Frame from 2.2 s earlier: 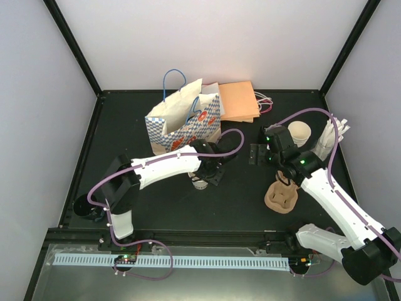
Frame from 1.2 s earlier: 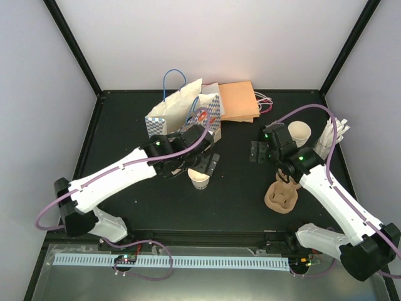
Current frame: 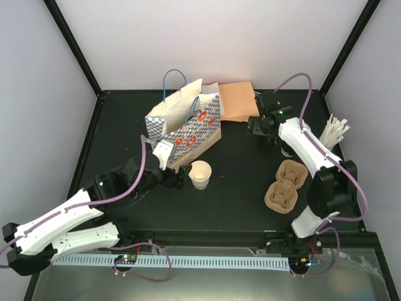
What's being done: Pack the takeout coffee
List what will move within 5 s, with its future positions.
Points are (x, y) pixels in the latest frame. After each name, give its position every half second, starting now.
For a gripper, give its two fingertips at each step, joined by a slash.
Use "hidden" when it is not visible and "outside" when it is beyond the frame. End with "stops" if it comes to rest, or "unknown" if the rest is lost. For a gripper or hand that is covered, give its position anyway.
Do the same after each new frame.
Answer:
black plastic lid: hidden hidden hidden (269, 131) (267, 133) (266, 135) (263, 137) (260, 135) (252, 137) (235, 147) (218, 158)
robot's left gripper: (167, 155)/(191, 166) (169, 158)/(192, 170) (173, 159)/(195, 171) (173, 159)/(195, 171) (173, 159)/(195, 171) (173, 159)/(196, 171) (174, 160)/(196, 172) (176, 161)/(197, 174) (169, 161)/(191, 170) (165, 168)/(187, 174) (166, 171)/(185, 173)
robot's right gripper: (253, 129)/(277, 132) (257, 125)/(279, 127) (262, 126)/(280, 128) (261, 126)/(279, 129) (260, 127)/(277, 130) (260, 129)/(276, 132) (256, 134)/(272, 136) (256, 129)/(272, 131) (246, 133)/(263, 132) (219, 158)/(234, 152) (200, 171)/(213, 162)

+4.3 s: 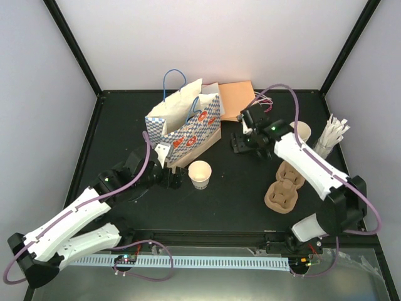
black plastic lid: (242, 143) (225, 154) (208, 164) (199, 170) (199, 172) (199, 172) stops
robot's left gripper: (166, 164)/(187, 171) (166, 171)/(186, 175) (165, 172)/(183, 173) (167, 172)/(184, 172) (170, 174)/(184, 174) (171, 175)/(185, 174) (172, 175)/(185, 173) (175, 176)/(187, 175) (175, 176)/(187, 175) (176, 175)/(187, 174) (179, 173)/(186, 172)
robot's right gripper: (233, 144)/(249, 141) (207, 166)/(220, 158) (198, 171)/(211, 161) (194, 173)/(206, 162) (193, 175)/(204, 164) (192, 176)/(203, 164) (192, 176)/(203, 164) stops

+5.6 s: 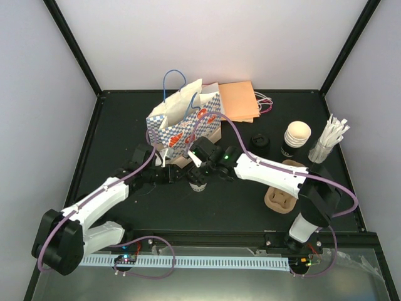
black and white paper cup: (197, 177) (197, 178) (200, 181) (207, 186) (212, 189) (210, 187) (205, 186) (201, 184) (201, 184) (203, 185) (207, 186)
black plastic lid: (197, 174) (197, 175) (200, 177) (206, 182) (211, 184) (209, 183) (204, 182) (200, 181) (201, 181) (203, 182) (206, 182)
robot's right gripper: (191, 179)/(202, 167) (190, 179)/(201, 167) (192, 180)/(204, 169) (200, 185)/(212, 173) (204, 190)/(215, 178) (201, 183)/(213, 171) (198, 187)/(210, 174) (193, 187)/(205, 174) (194, 187)/(205, 175) (197, 187)/(210, 174) (197, 185)/(212, 169)

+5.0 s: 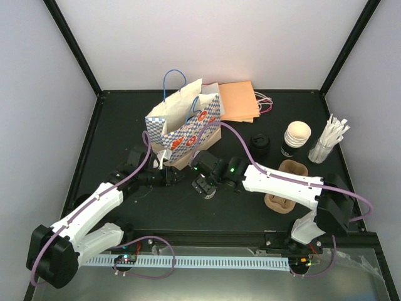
robot's left gripper: (179, 178)/(186, 177) (179, 178)/(186, 177) (178, 178)/(185, 177) (180, 177)/(187, 176) (182, 180)/(189, 179) (183, 180)/(190, 179) (184, 179)/(190, 179) (184, 179)/(191, 179) (185, 180)/(191, 179) (188, 182)/(193, 181) (190, 181)/(194, 180)
robot's right gripper: (197, 185)/(212, 170) (195, 183)/(213, 166) (199, 176)/(219, 158) (200, 192)/(216, 174) (198, 193)/(214, 175) (197, 191)/(214, 173) (197, 190)/(212, 174) (197, 188)/(212, 173) stops

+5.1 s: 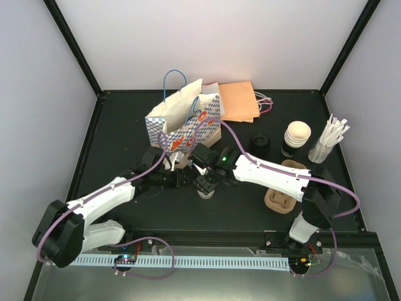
black and white paper cup: (206, 186) (207, 184) (210, 176) (208, 159) (213, 153) (218, 147) (219, 141) (224, 129) (230, 115) (212, 131) (204, 159)
black plastic lid: (205, 182) (207, 180) (211, 173) (211, 156) (217, 150) (223, 146) (226, 141) (231, 130) (239, 116) (218, 131) (209, 159)
blue checkered paper bag: (184, 127) (184, 127) (184, 127) (184, 127) (184, 127) (184, 127) (185, 128) (188, 131) (189, 134) (194, 155) (199, 165)
coffee cup with black lid: hidden hidden hidden hidden hidden hidden hidden (196, 129) (198, 134) (207, 154) (212, 161)
brown pulp cup carrier: hidden hidden hidden hidden hidden hidden hidden hidden (186, 142) (191, 157) (196, 163)
robot's left gripper: (190, 181)/(194, 180) (179, 166)/(186, 167) (150, 135)/(160, 136) (124, 118)/(145, 119) (143, 99)/(161, 104) (158, 98)/(169, 102) (167, 101)/(167, 101) (171, 108)/(171, 108) (173, 112)/(173, 112) (183, 129)/(183, 129) (187, 134)/(187, 135)
robot's right gripper: (200, 188)/(212, 175) (201, 186)/(214, 173) (206, 178)/(219, 165) (207, 163)/(221, 149) (215, 157)/(230, 141) (221, 154)/(236, 139) (222, 151)/(238, 135) (227, 139)/(245, 123) (234, 127)/(254, 111) (214, 140)/(231, 122) (210, 176)/(221, 158)

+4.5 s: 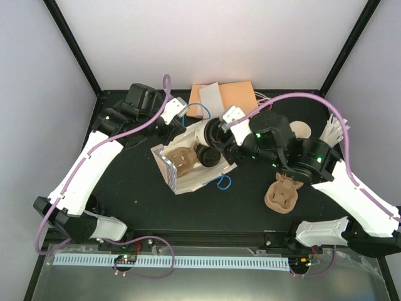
black and white paper cup: (211, 132) (204, 161) (197, 189) (197, 192) hidden hidden hidden hidden hidden hidden hidden
black plastic lid: (217, 132) (208, 161) (200, 190) hidden hidden hidden hidden hidden hidden hidden hidden
blue checkered paper bag: (195, 156) (199, 165) (203, 175) (206, 184) (207, 188) (207, 191) (207, 194) (207, 195) (207, 196) (208, 196) (212, 192)
coffee cup with black lid: (208, 155) (212, 161) (217, 168) (219, 179) hidden hidden hidden hidden hidden hidden hidden
brown pulp cup carrier: (191, 158) (196, 164) (201, 169) (203, 179) hidden hidden hidden hidden hidden hidden hidden
robot's left gripper: (184, 130)/(184, 130) (187, 135)/(187, 135) (190, 144)/(191, 145) (189, 141)/(195, 151) (158, 130)/(175, 137) (165, 153)/(177, 151) (170, 149)/(182, 146) (174, 149)/(183, 145) (178, 153)/(186, 149) (182, 159)/(187, 154) (183, 161)/(188, 156)
robot's right gripper: (214, 143)/(229, 126) (208, 180)/(219, 161) (198, 197)/(206, 178) (197, 202)/(204, 183) (197, 212)/(203, 193) (194, 203)/(200, 185) (193, 199)/(200, 182) (193, 201)/(199, 183) (193, 200)/(198, 182) (193, 198)/(198, 181) (195, 195)/(200, 177)

